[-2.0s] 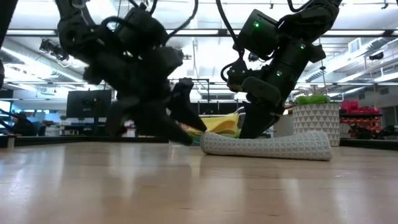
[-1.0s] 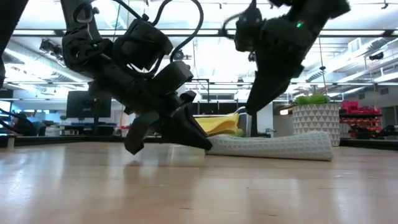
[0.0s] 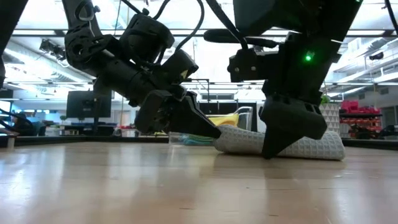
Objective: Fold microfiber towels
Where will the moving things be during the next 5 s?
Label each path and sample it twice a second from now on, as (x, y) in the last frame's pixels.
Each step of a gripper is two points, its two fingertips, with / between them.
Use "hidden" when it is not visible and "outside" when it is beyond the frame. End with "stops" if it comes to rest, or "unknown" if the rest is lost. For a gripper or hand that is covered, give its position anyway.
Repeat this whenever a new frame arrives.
grey waffle-weave towel: (279, 143) (279, 142) (262, 118) (229, 91) (209, 95) (215, 109) (215, 115) (215, 117) (209, 119) stops
robot's left gripper: (220, 135)/(219, 135) (222, 131)/(222, 131) (197, 101)/(193, 99) (161, 89)/(157, 84) (162, 87)/(161, 82) (161, 88)/(160, 84) (161, 88)/(160, 84) (161, 89)/(160, 85) (160, 93)/(159, 89) (159, 93)/(159, 89) (155, 100)/(155, 98)
robot's right gripper: (269, 159)/(271, 142) (274, 152)/(274, 150) (263, 99)/(264, 98) (230, 76)/(231, 76) (209, 81)/(209, 83) (215, 98)/(216, 100) (215, 112)/(216, 114) (216, 101)/(218, 102) (206, 124)/(206, 124) (212, 99)/(212, 99) (218, 123)/(218, 123)

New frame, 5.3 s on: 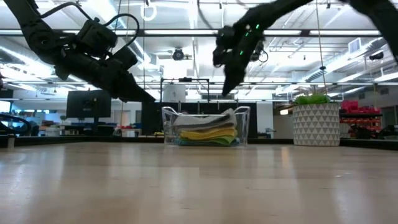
robot's left gripper: (155, 100)/(155, 100) (154, 102)/(154, 102) (156, 102)/(156, 102) (165, 95)/(165, 95) (134, 68)/(134, 68) (122, 50)/(122, 50) (119, 47)/(119, 46) (117, 61)/(117, 61) (109, 62)/(109, 62) (110, 66)/(109, 65) (110, 59)/(110, 58)
robot's right gripper: (219, 97)/(219, 98) (238, 113)/(239, 113) (236, 117)/(236, 117) (231, 97)/(231, 97) (243, 55)/(243, 55) (284, 30)/(284, 30) (299, 42)/(299, 42) (298, 57)/(298, 57) (298, 62)/(298, 62) (299, 73)/(299, 74) (299, 74)/(299, 74)

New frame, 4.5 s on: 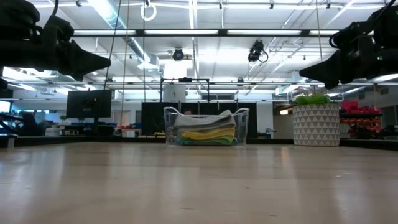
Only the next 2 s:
robot's left gripper: (110, 66)/(109, 65) (110, 59)/(110, 58) stops

